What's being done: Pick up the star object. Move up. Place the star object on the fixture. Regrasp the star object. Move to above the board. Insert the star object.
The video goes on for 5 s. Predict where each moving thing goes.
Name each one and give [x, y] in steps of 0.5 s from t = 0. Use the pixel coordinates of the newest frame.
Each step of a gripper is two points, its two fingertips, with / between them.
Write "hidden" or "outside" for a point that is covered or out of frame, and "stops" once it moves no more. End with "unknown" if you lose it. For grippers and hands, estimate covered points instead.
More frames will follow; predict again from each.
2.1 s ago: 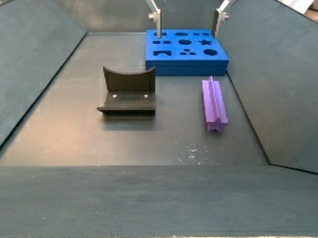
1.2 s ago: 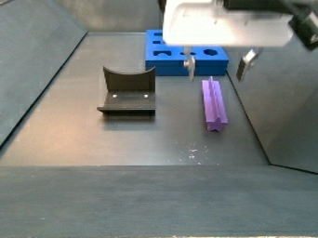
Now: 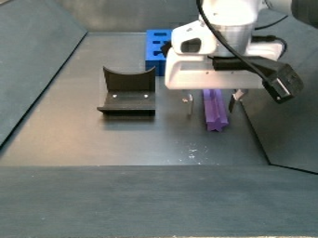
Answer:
purple star peg: [214, 104] [214, 105] [214, 102] [215, 98] [217, 86] [221, 69] [225, 53] [226, 30] [214, 13] [192, 6] [174, 3]
gripper: [192, 112]/[228, 111] [203, 113]/[219, 113] [202, 112]/[218, 111] [204, 109]/[220, 109] [206, 96]/[223, 96] [208, 83]/[226, 84] [212, 64]/[231, 64] [218, 42]/[239, 43] [201, 26]/[221, 27] [181, 17]/[200, 18] [163, 11]/[182, 13]

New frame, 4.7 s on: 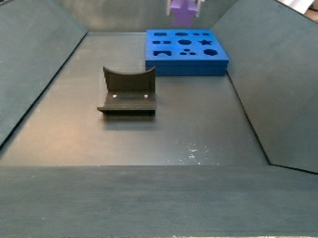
purple star peg: [183, 4] [168, 2] [152, 15] [140, 17] [127, 16] [128, 42] [129, 68] [128, 75] stops
gripper: [173, 14]/[192, 15] [158, 13]/[177, 14] [142, 22]/[161, 24] [129, 22]/[149, 23] [119, 21]/[138, 22] [121, 50]/[138, 49] [121, 78]/[137, 77] [109, 75]/[145, 74] [104, 49]/[143, 47] [100, 20]/[140, 17] outside

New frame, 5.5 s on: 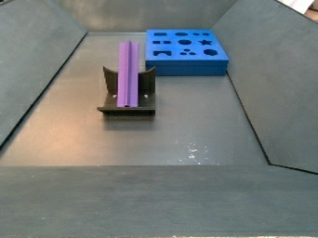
purple star peg: [128, 75] [128, 75] [128, 75] [128, 75] [128, 75] [128, 75] [128, 74] [128, 72] [123, 51] [115, 22] [117, 3]
gripper: outside outside outside outside outside [105, 12]/[146, 8] [109, 43]/[146, 40] [121, 59]/[137, 58] [114, 35]/[132, 35] outside outside

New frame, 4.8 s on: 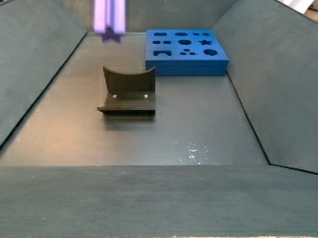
purple star peg: [110, 5] [128, 0] hidden hidden hidden [196, 1] [201, 6] [207, 12] [212, 16] [211, 18] [211, 19]
gripper: outside outside outside outside outside outside outside outside outside outside outside/[217, 1]

